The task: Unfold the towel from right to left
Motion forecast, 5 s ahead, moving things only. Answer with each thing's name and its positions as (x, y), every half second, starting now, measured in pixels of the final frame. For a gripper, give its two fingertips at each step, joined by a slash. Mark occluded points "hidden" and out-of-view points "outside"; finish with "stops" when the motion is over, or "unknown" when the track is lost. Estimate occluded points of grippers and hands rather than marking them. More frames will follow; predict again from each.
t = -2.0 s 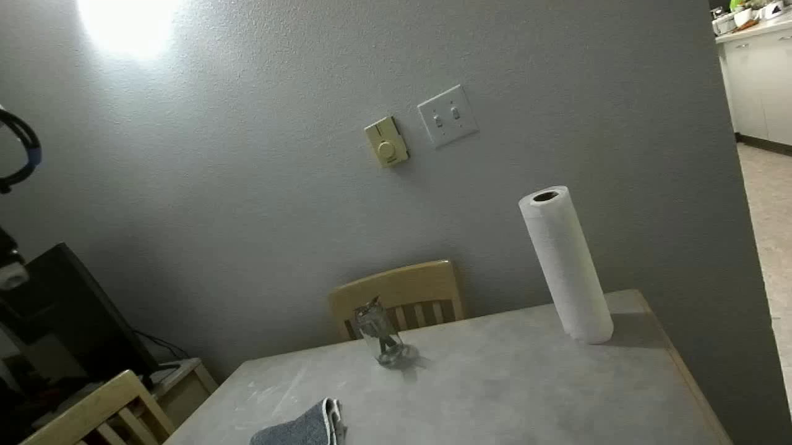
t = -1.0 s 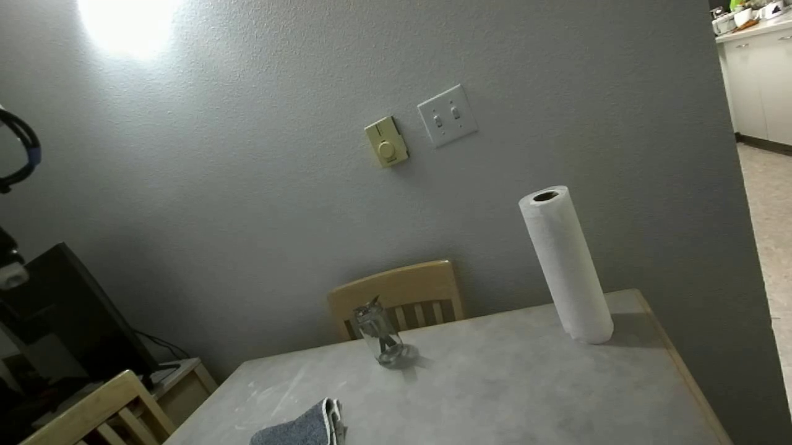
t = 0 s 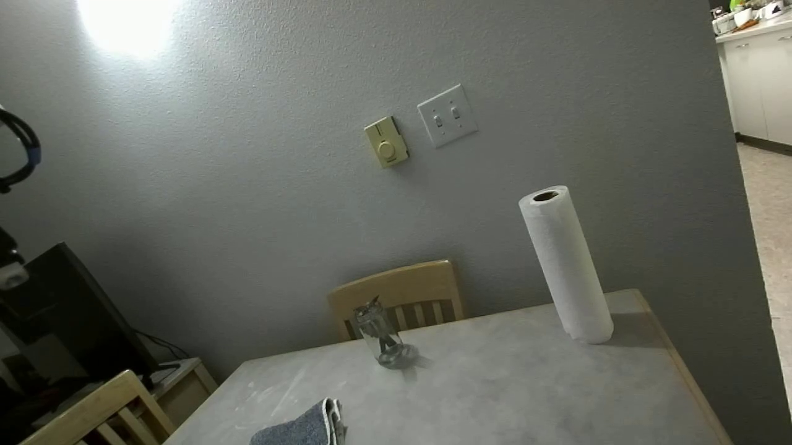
gripper: (46, 300)/(30, 330) (46, 300)/(30, 330) (46, 300)/(30, 330) (46, 300)/(30, 330) (46, 300)/(30, 330) (89, 299)/(73, 327) (149, 297)/(133, 323) (184, 330)/(169, 346) (210, 372)/(197, 379) (233, 400)/(228, 405) (256, 418)/(251, 422)

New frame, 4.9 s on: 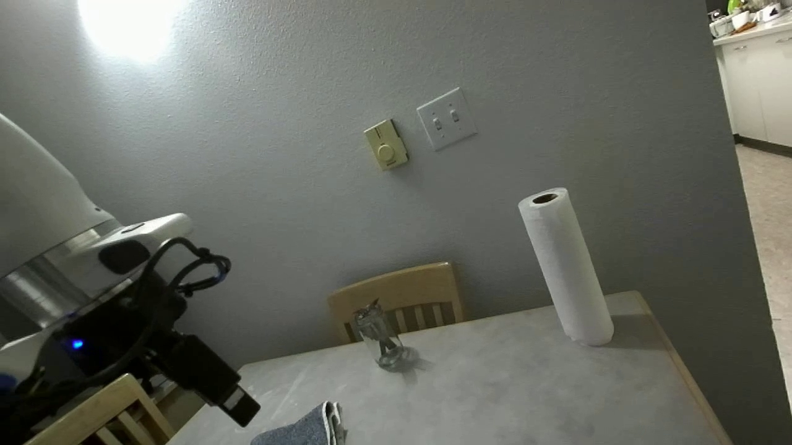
gripper: (252, 414)/(247, 419) (281, 440)/(273, 442) outside outside outside outside outside outside outside outside outside

